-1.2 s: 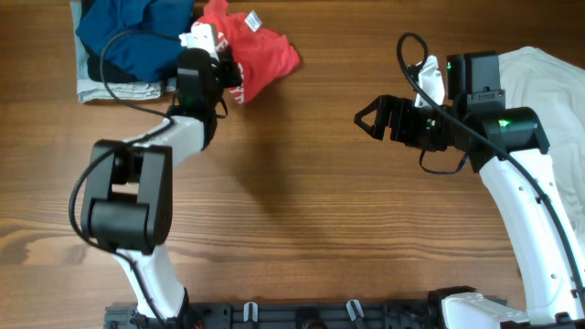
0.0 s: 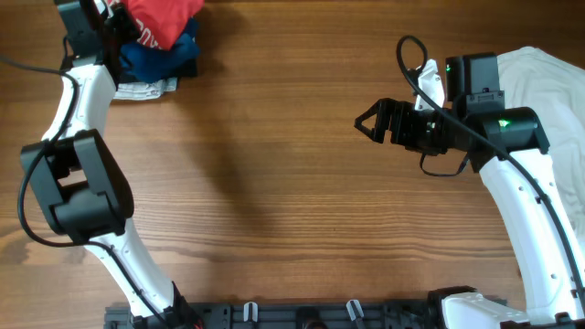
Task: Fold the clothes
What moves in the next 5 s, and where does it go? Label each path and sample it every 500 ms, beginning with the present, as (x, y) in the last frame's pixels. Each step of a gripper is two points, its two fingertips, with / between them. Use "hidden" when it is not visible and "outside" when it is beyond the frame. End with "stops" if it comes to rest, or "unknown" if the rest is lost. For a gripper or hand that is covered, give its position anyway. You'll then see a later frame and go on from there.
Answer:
red shirt with white lettering: (151, 14) (139, 24) (137, 27) stops
robot's left gripper: (123, 10)/(124, 10) (107, 34)/(113, 29) (84, 52)/(118, 27) outside outside outside outside (90, 12)/(97, 7) outside (144, 190)/(197, 188) (157, 235)/(206, 242)
robot's right gripper: (358, 123)/(393, 133) (358, 127)/(393, 138) (358, 130)/(394, 141) (357, 131)/(394, 140) (357, 135)/(395, 144) (358, 138)/(396, 147) (359, 140)/(396, 150) (359, 142)/(396, 151) (347, 146)/(375, 157) (407, 238)/(445, 231) (478, 231)/(515, 258)

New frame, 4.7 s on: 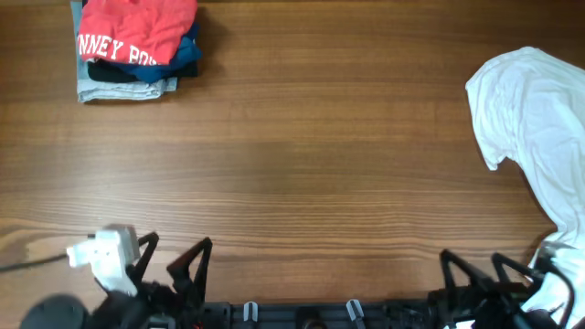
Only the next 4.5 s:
robot's left gripper: (158, 231)/(207, 235) (157, 235)/(206, 242) (157, 235)/(206, 242) (158, 235)/(206, 242) (158, 235)/(206, 242) (158, 235)/(206, 242) (163, 245)/(209, 248) (167, 176)/(209, 178) (154, 176)/(199, 173) (152, 176)/(198, 173)
robot's right gripper: (443, 251)/(490, 253) (488, 228)/(516, 261) (493, 186)/(517, 220) (416, 166)/(460, 167) stops

